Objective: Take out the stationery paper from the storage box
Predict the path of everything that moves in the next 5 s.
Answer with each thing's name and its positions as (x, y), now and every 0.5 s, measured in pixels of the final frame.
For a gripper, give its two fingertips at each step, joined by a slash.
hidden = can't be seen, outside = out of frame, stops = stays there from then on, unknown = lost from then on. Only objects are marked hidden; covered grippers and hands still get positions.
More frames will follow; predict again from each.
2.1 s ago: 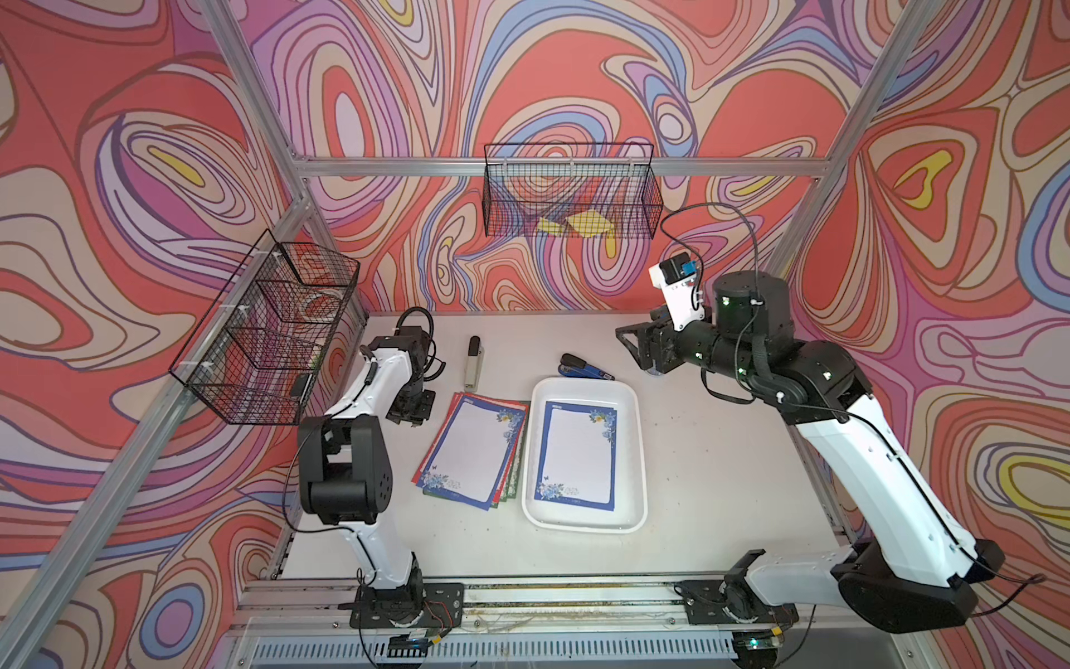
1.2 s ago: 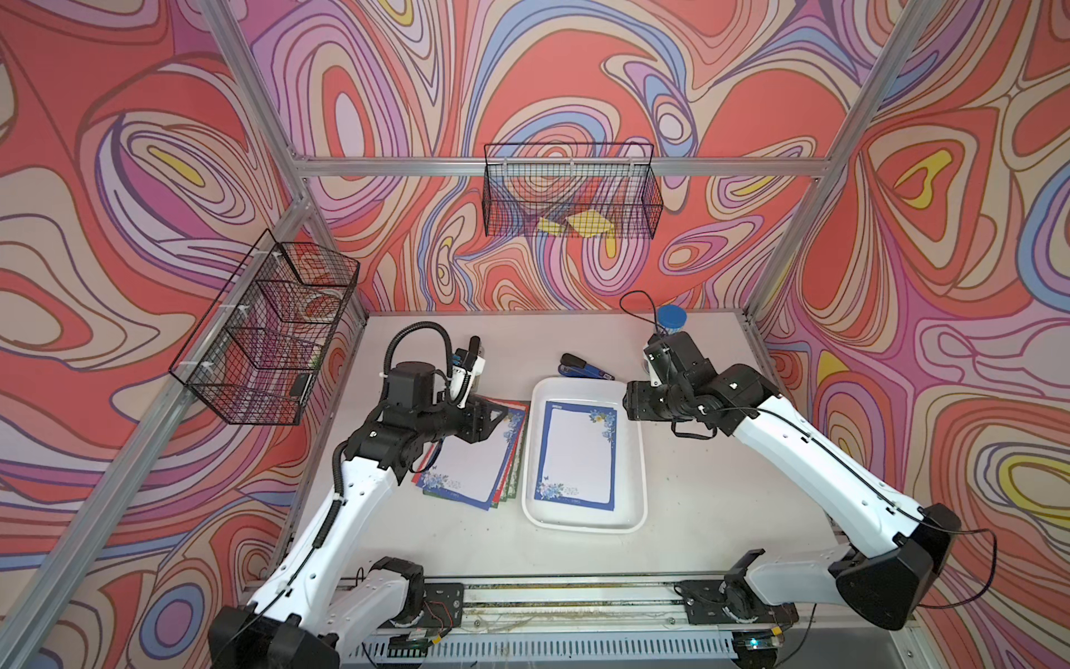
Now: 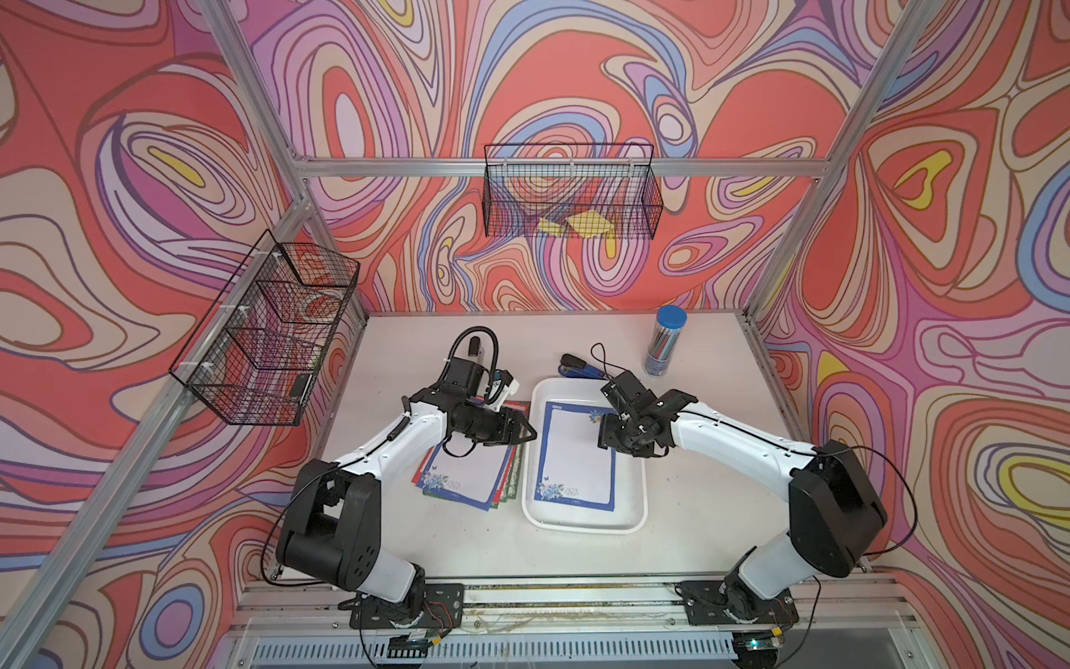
robot's right gripper: (601, 439)/(626, 445) (602, 446)/(623, 450) (599, 451)/(621, 455) (602, 452)/(625, 457) (603, 453)/(620, 458) (599, 447)/(613, 451) (598, 445)/(598, 445) (584, 440)/(585, 440) (568, 441)/(580, 445) (593, 448)/(617, 453) (603, 458)/(629, 464)

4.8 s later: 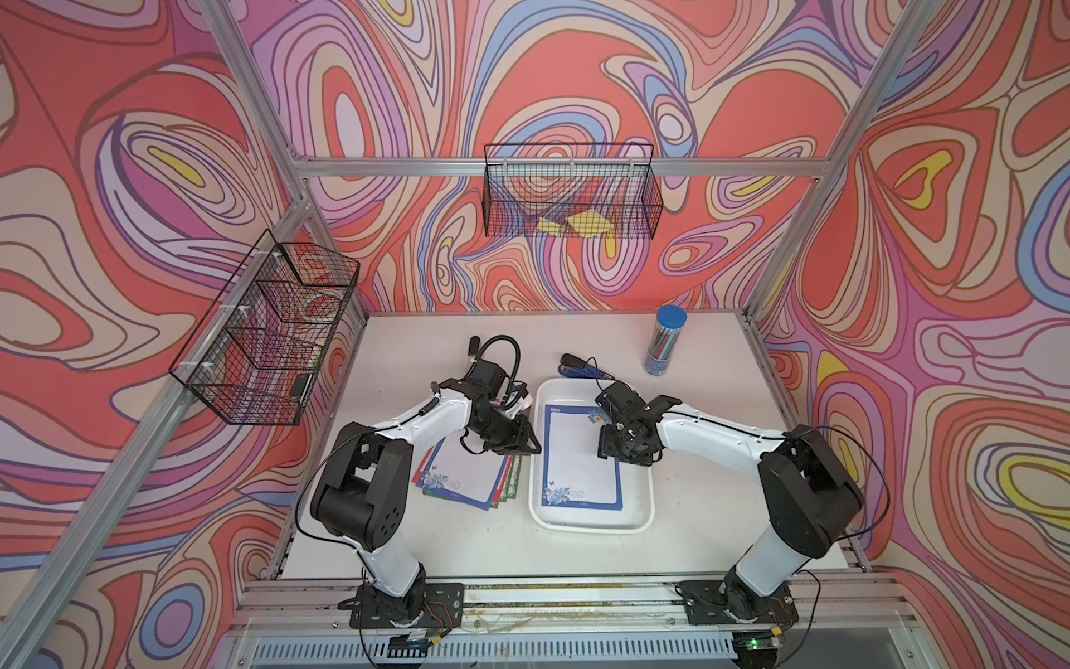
robot's left gripper: (530, 453)/(540, 452) (530, 454)/(540, 453) (530, 455)/(540, 454) (529, 456)/(539, 455) (529, 457)/(539, 455) (529, 457)/(539, 455) (530, 456)/(539, 455) (524, 434)/(536, 434) (560, 450)/(578, 452) (557, 473)/(579, 474) (560, 475)/(582, 475)
robot's right gripper: (603, 451)/(631, 457) (601, 464)/(625, 471) (599, 450)/(625, 455) (597, 449)/(620, 454) (593, 442)/(613, 446) (595, 437)/(595, 437) (592, 445)/(610, 449) (595, 434)/(615, 438) (630, 416)/(654, 421) (637, 426)/(660, 431) (636, 432)/(659, 438)

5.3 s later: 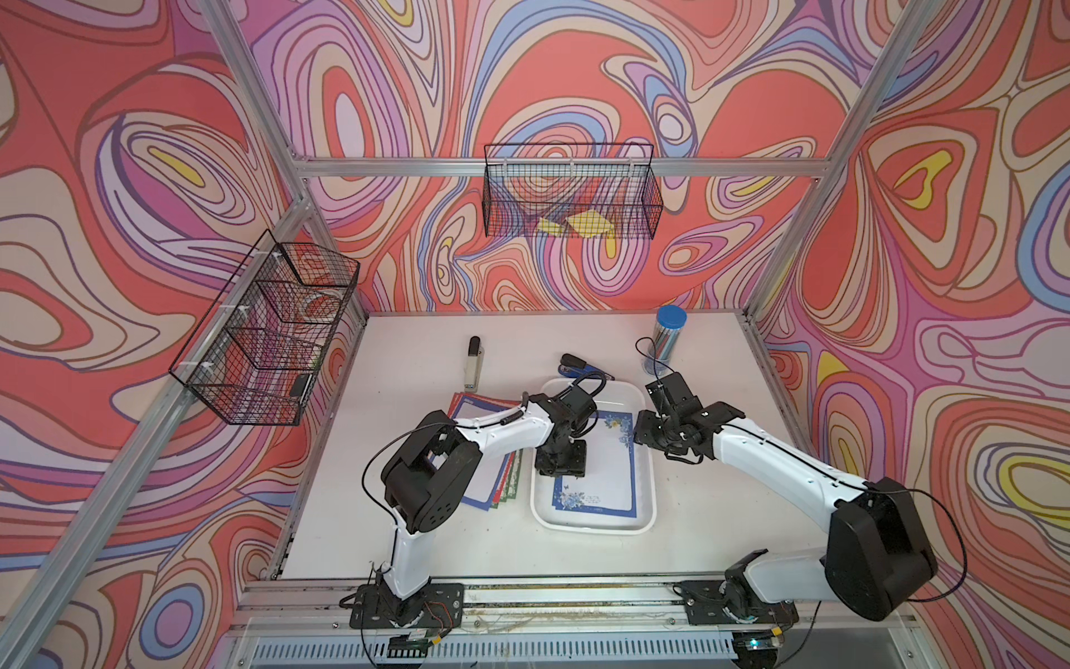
blue floral stationery sheet: (597, 462) (600, 460) (611, 454) (617, 453) (617, 453) (616, 453) (614, 450) (609, 430) (604, 390) (614, 356) (629, 346)
robot's left gripper: (559, 475)/(581, 475) (564, 477)/(584, 477) (584, 479)/(602, 477) (591, 480)/(608, 478) (591, 480)/(608, 478) (591, 481)/(608, 478) (589, 479)/(607, 477) (571, 412)/(595, 416) (548, 379)/(569, 384) (578, 383)/(593, 394) (559, 365)/(568, 390)
robot's right gripper: (635, 431)/(658, 438) (633, 424)/(654, 431) (627, 434)/(647, 441) (631, 431)/(649, 437) (637, 437)/(645, 439) (632, 438)/(641, 441) (635, 448)/(636, 448) (623, 420)/(623, 420) (614, 382)/(615, 382) (640, 370)/(640, 369) (666, 374)/(667, 373)

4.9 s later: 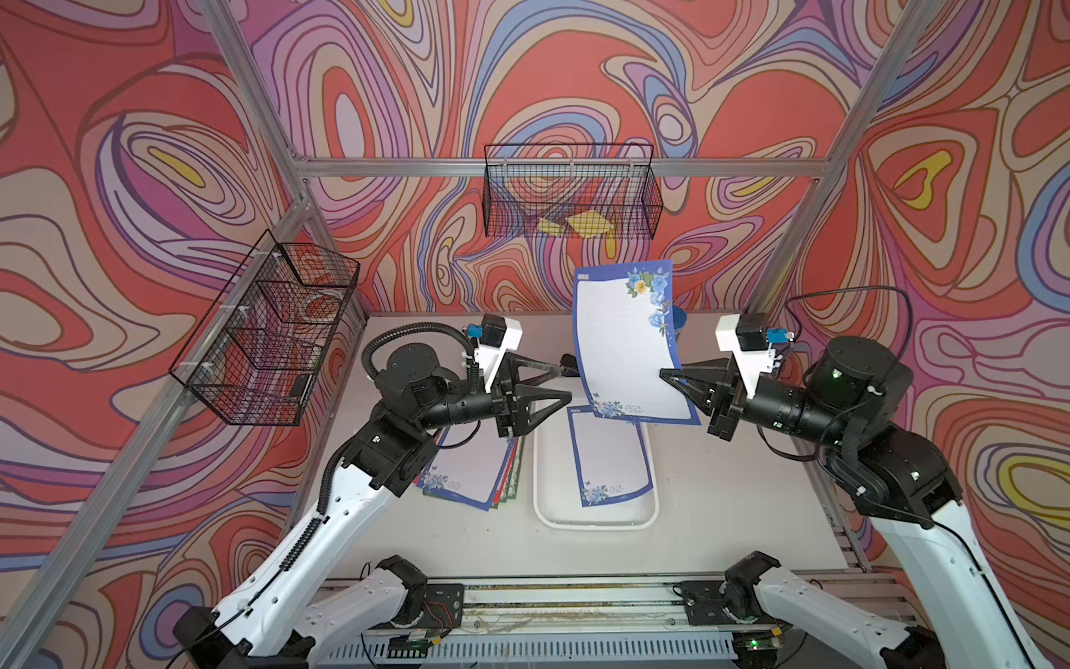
blue floral stationery sheet: (629, 346) (632, 346) (619, 339) (607, 331) (567, 362) (527, 393) (494, 421) (489, 433) (485, 442) (480, 447) (475, 448)
robot's left gripper: (559, 370)/(570, 395) (564, 352)/(568, 373) (572, 352)/(566, 368) (570, 357)/(568, 364) (542, 366)/(543, 366) (503, 390)/(503, 390) (487, 428)/(487, 428) (475, 432)/(475, 432) (468, 431)/(468, 431) (459, 437)/(460, 437) (446, 431)/(455, 433)
robot's right gripper: (661, 371)/(661, 370) (674, 381)/(675, 381) (671, 374)/(671, 374) (652, 362)/(652, 362) (659, 348)/(676, 328) (660, 334)/(688, 325) (660, 338)/(690, 330) (661, 338)/(692, 330) (658, 342)/(689, 334) stops

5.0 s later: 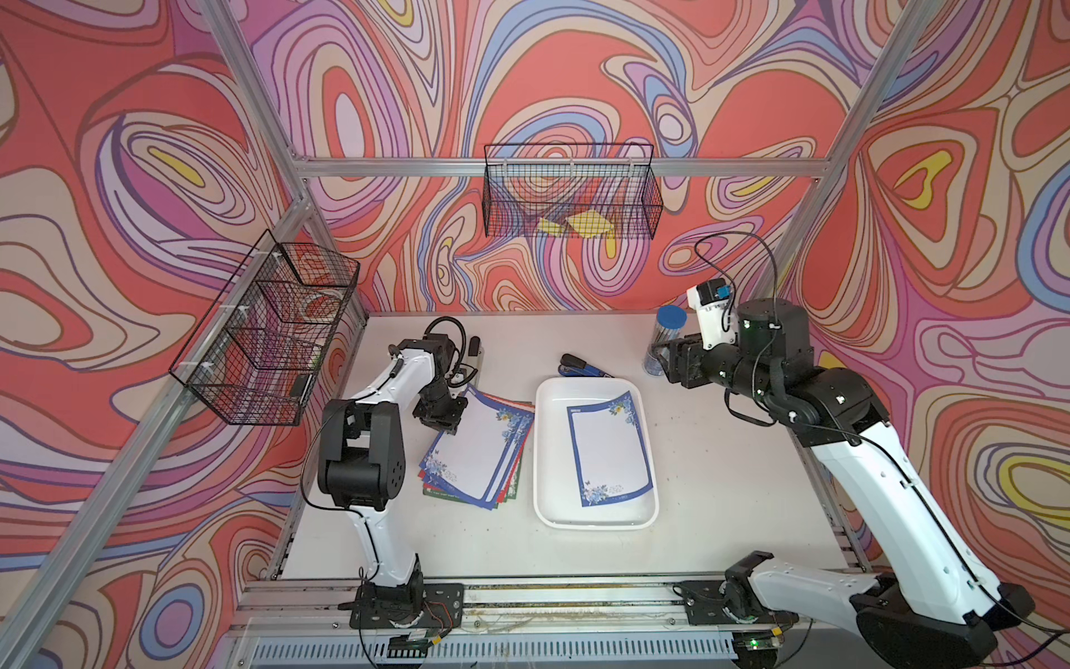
blue floral stationery sheet: (609, 450) (609, 450) (609, 450) (609, 450) (609, 450) (609, 450) (602, 449) (597, 448) (597, 448) (586, 450) (585, 450)
robot's left gripper: (446, 431)/(455, 433) (429, 417)/(445, 421) (412, 386)/(430, 391) (468, 395)/(484, 397) (511, 424)/(527, 423) (507, 425)/(524, 424) (507, 426)/(525, 425) (509, 426)/(526, 425) (513, 426)/(530, 424) stops
robot's right gripper: (653, 347)/(685, 340) (659, 344)/(692, 338) (655, 344)/(687, 338) (640, 393)/(664, 393) (606, 440)/(632, 440) (580, 445)/(604, 448) (561, 441)/(584, 445) (567, 425)/(596, 428) (573, 442)/(600, 443) (538, 447)/(563, 448) (558, 427)/(589, 427)

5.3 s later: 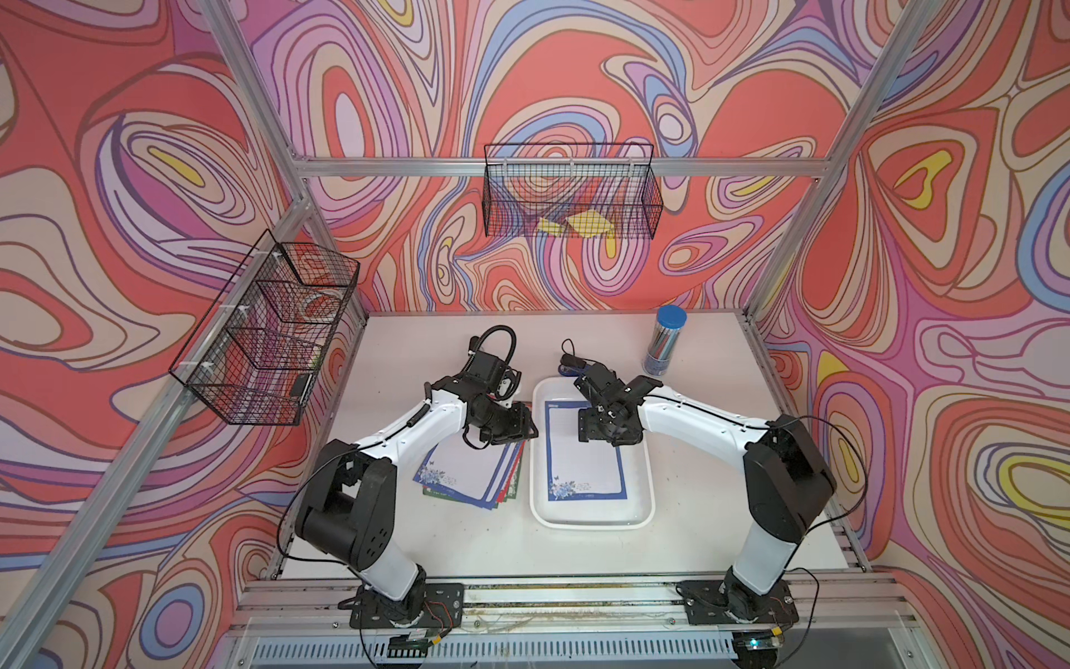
blue floral stationery sheet: (585, 450) (585, 450) (578, 451) (566, 452) (561, 453) (560, 454) (560, 455) (561, 451) (582, 418) (635, 362) (680, 321)
robot's left gripper: (521, 438)/(537, 435) (523, 444)/(539, 441) (523, 446)/(538, 442) (523, 448)/(538, 445) (522, 450)/(538, 446) (523, 450)/(538, 447) (523, 449)/(538, 447) (523, 449)/(538, 447) (522, 421)/(538, 419) (517, 376)/(533, 381) (537, 360)/(551, 379)
robot's right gripper: (585, 432)/(620, 433) (591, 439)/(625, 444) (584, 440)/(613, 448) (576, 448)/(596, 454) (573, 441)/(586, 447) (574, 454)/(582, 458) (572, 449)/(573, 450) (568, 451)/(574, 454) (591, 418)/(592, 418) (650, 357)/(650, 357) (705, 356)/(705, 356)

